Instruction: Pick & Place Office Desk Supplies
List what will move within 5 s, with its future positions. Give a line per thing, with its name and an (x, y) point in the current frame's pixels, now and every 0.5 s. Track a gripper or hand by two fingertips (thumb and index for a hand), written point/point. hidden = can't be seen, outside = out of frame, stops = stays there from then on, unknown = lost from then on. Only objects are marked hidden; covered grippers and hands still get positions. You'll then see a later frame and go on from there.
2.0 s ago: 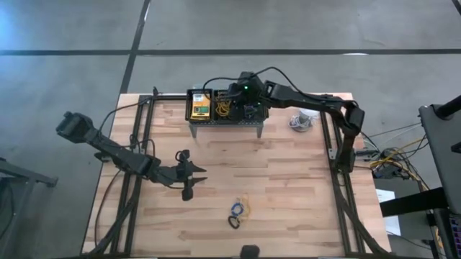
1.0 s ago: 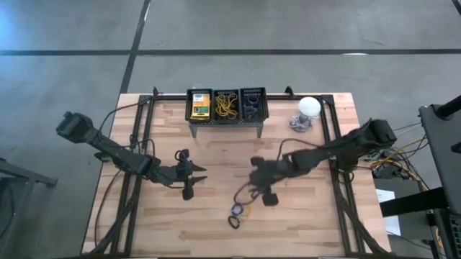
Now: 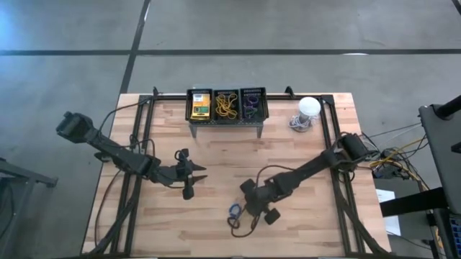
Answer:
tan rubber band: (243, 206) (244, 202) (234, 183) hidden hidden hidden (226, 180) stops
tan rubber band: (244, 211) (245, 204) (234, 186) hidden hidden hidden (224, 191) stops
robot's left gripper: (206, 169)/(207, 176) (206, 169)/(207, 176) (206, 169)/(207, 176) (206, 169)/(207, 176) (206, 169)/(207, 175) (205, 168)/(206, 175) (203, 168)/(204, 175) (203, 172)/(204, 178) (212, 178)/(213, 185) (212, 171)/(214, 180) (215, 169)/(215, 179)
robot's right gripper: (250, 209)/(249, 209) (248, 198)/(248, 198) (234, 175)/(233, 172) (235, 168)/(236, 160) (238, 161)/(238, 160) (231, 152)/(231, 152) (232, 158)/(232, 158) (223, 180)/(223, 179) (236, 175)/(238, 171) (241, 180)/(242, 178) (240, 190)/(240, 188)

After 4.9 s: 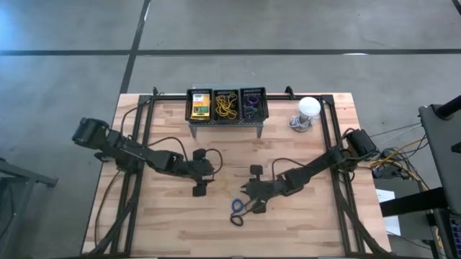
tan rubber band: (226, 180) (226, 180) (225, 176) (234, 112) (231, 109) (229, 107) (229, 107) (229, 107) (229, 107) (229, 107) hidden
tan rubber band: (224, 191) (224, 191) (224, 191) (224, 191) (224, 191) (224, 191) (224, 191) (224, 191) (224, 191) (224, 191) (227, 176)
robot's left gripper: (214, 170)/(214, 181) (213, 178)/(212, 187) (216, 175)/(216, 175) (229, 112)/(229, 112) (223, 98)/(224, 98) (218, 105)/(221, 113) (215, 166)/(216, 174) (214, 191)/(213, 201) (222, 199)/(220, 208) (219, 199)/(219, 200) (220, 198)/(218, 208)
robot's right gripper: (240, 190)/(240, 187) (242, 190)/(242, 187) (254, 189)/(254, 187) (262, 180)/(262, 177) (262, 182)/(263, 180) (258, 183)/(258, 180) (253, 188)/(253, 186) (253, 189)/(253, 186) (253, 189)/(253, 186) (253, 193)/(254, 190) (253, 194)/(254, 191)

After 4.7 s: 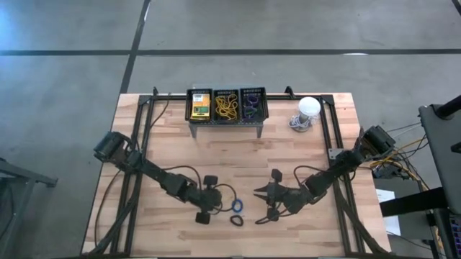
blue hair tie: (237, 206) (237, 206) (237, 206) (237, 206) (237, 206) (237, 206) (237, 206) hidden hidden hidden (239, 189)
tan rubber band: (224, 191) (229, 165) (233, 140) (238, 115) (238, 109) (232, 110) (228, 109) stops
human hand: outside outside outside (411, 40)/(413, 45) (327, 17)/(329, 22) (251, 8)/(254, 12) (187, 1)/(189, 2) outside outside outside outside
robot's left gripper: (220, 201)/(219, 204) (221, 199)/(220, 205) (231, 164)/(231, 165) (233, 103)/(234, 103) (234, 101)/(234, 102) (224, 96)/(227, 103) (215, 129)/(217, 135) (214, 175)/(215, 181) (211, 175)/(212, 181) stops
robot's right gripper: (254, 194)/(254, 191) (253, 194)/(254, 191) (253, 194)/(254, 191) (253, 194)/(254, 191) (254, 194)/(254, 191) (254, 193)/(254, 190) (247, 205)/(247, 200) (230, 199)/(233, 189) (236, 202)/(238, 195) (245, 205)/(247, 199) (241, 184)/(241, 183)

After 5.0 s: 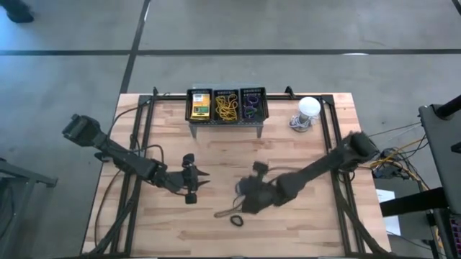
blue hair tie: (239, 189) (243, 159) (247, 129) (251, 99) stops
black hair tie: (237, 220) (237, 220) (237, 220) (237, 220) (239, 209) (240, 199) hidden hidden (255, 110) stops
robot's left gripper: (209, 175)/(210, 181) (209, 176)/(210, 181) (208, 178)/(209, 184) (208, 179)/(208, 185) (208, 179)/(208, 185) (208, 180)/(208, 186) (208, 180)/(208, 186) (208, 180)/(209, 186) (210, 179)/(210, 185) (214, 170)/(215, 176) (216, 160)/(217, 166)
robot's right gripper: (241, 184)/(241, 183) (250, 100)/(251, 99) (244, 124)/(247, 117) (239, 216)/(240, 207) (239, 219)/(240, 214) (241, 185)/(241, 184) (254, 103)/(254, 103) (255, 103)/(260, 98) (269, 160)/(269, 156) (283, 155)/(283, 155) (287, 152)/(287, 152)

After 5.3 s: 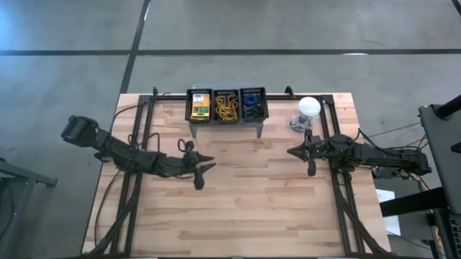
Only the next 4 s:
robot's left gripper: (214, 159)/(216, 164) (204, 158)/(205, 163) (184, 148)/(183, 154) (182, 157)/(181, 163) stops

